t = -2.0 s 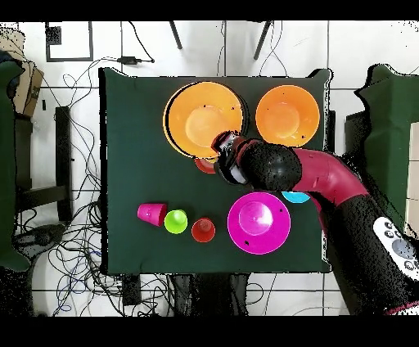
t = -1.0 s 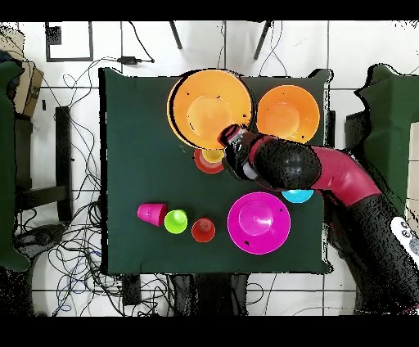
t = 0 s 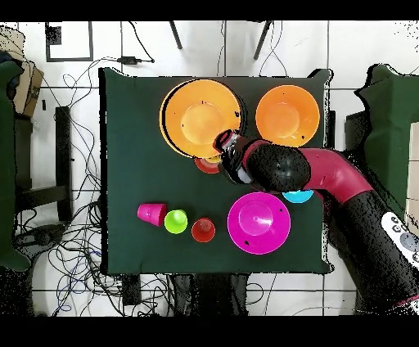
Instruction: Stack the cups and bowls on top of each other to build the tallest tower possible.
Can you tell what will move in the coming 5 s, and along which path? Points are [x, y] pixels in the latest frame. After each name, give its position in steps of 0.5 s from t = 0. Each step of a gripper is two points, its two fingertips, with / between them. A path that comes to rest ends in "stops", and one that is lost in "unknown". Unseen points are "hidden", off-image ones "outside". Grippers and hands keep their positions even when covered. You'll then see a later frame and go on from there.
orange plastic bowl: [200, 119] [202, 124] [206, 128] [209, 132] [214, 128] [211, 129] [205, 136] [207, 137] [207, 138] [209, 145] [212, 144]
gripper: [224, 142]/[224, 142] [226, 144]/[226, 144] [229, 148]/[229, 148] [234, 151]/[234, 151] [236, 149]/[236, 149] [232, 150]/[232, 150] [227, 156]/[227, 156] [227, 158]/[227, 158] [229, 159]/[229, 159] [233, 161]/[233, 161] [235, 162]/[235, 162]

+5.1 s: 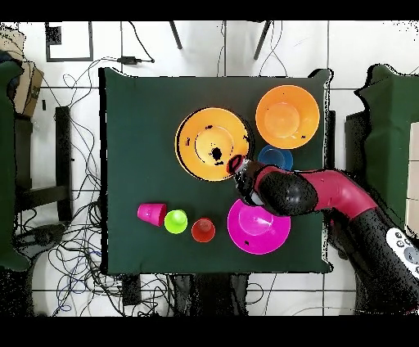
orange plastic bowl: [212, 144] [209, 144] [206, 142] [205, 143] [205, 142] [207, 141] [218, 136] [223, 136] [223, 136] [222, 139] [214, 154]
gripper: [235, 162]/[235, 162] [234, 160]/[234, 160] [228, 159]/[228, 159] [227, 159]/[227, 159] [227, 159]/[227, 159] [229, 158]/[229, 158] [239, 153]/[239, 153] [245, 153]/[245, 153] [245, 153]/[245, 153] [244, 156]/[244, 156] [239, 168]/[239, 168]

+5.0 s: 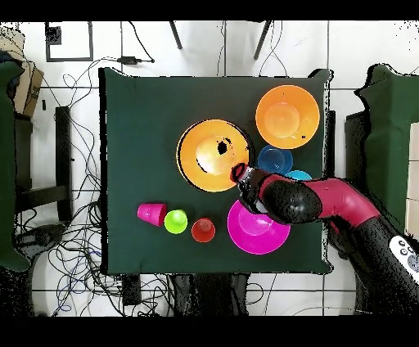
orange plastic bowl: [213, 155] [214, 154] [210, 152] [202, 150] [202, 146] [205, 143] [206, 143] [207, 144] [214, 144] [220, 144] [219, 145]
gripper: [238, 169]/[238, 169] [237, 170]/[237, 170] [234, 170]/[234, 170] [228, 166]/[228, 166] [225, 160]/[225, 160] [230, 158]/[230, 158] [231, 158]/[231, 158] [231, 158]/[231, 158] [238, 159]/[238, 159] [244, 160]/[244, 160] [243, 160]/[243, 160]

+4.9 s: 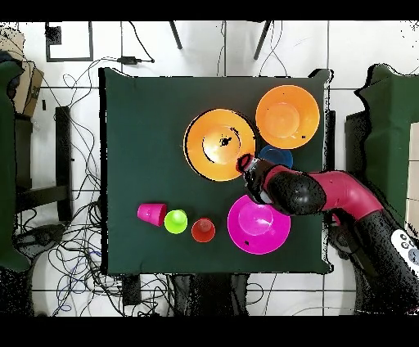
orange plastic bowl: [219, 145] [219, 145] [214, 145] [207, 145] [206, 145] [207, 145] [208, 145] [209, 146] [209, 147] [210, 151] [209, 153]
gripper: [244, 160]/[244, 160] [243, 160]/[243, 160] [239, 159]/[239, 159] [231, 159]/[231, 159] [231, 159]/[231, 159] [232, 159]/[232, 159] [233, 159]/[233, 159] [234, 160]/[234, 160] [235, 160]/[235, 160] [234, 165]/[234, 165] [232, 170]/[232, 170]

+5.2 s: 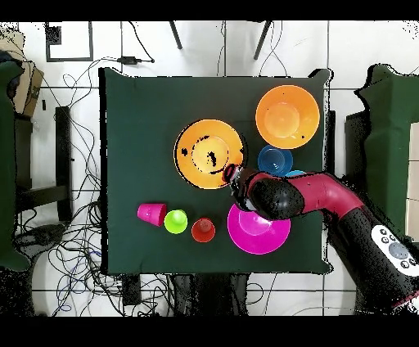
orange plastic bowl: [208, 154] [204, 161] [199, 175] [204, 182] [203, 182] [198, 184] [189, 176] [184, 162] [185, 160] [188, 154] [194, 148]
gripper: [231, 169]/[231, 169] [231, 169]/[231, 169] [225, 167]/[236, 172] [225, 167]/[236, 172] [224, 167]/[235, 172] [216, 168]/[228, 172] [214, 169]/[214, 169] [213, 167]/[213, 167] [214, 166]/[214, 166] [217, 163]/[217, 163] [226, 156]/[226, 156]

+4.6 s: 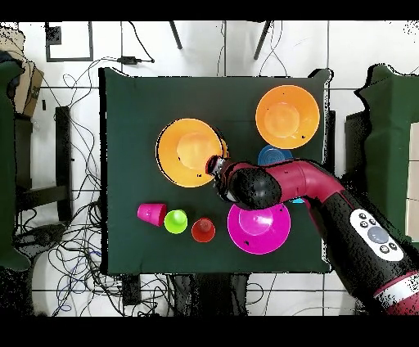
orange plastic bowl: [189, 153] [197, 146] [200, 143] [204, 143] [213, 145] [220, 145] [211, 146] [206, 147] [204, 148] [209, 150] [213, 151]
gripper: [218, 162]/[218, 162] [228, 156]/[228, 156] [229, 155]/[229, 155] [230, 156]/[230, 156] [241, 158]/[241, 158] [245, 161]/[245, 161] [235, 163]/[235, 163] [228, 166]/[228, 166] [226, 167]/[226, 167] [232, 166]/[232, 166] [240, 164]/[240, 164]

